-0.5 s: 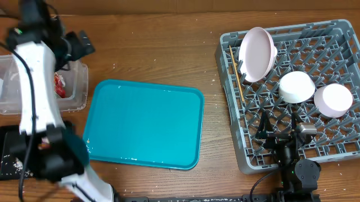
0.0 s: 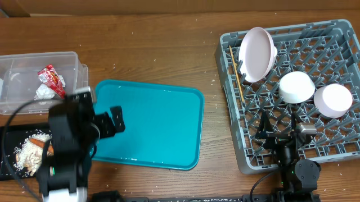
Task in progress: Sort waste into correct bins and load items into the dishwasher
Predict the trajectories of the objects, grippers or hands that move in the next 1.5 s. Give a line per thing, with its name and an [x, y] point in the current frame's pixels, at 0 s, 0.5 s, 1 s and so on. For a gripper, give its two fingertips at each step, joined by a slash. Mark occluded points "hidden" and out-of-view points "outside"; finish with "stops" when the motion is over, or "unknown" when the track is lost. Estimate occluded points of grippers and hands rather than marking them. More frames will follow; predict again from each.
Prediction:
robot's left gripper: [89, 114]/[120, 108] [99, 110]/[128, 111] [103, 118]/[131, 118] [96, 120]/[125, 117]

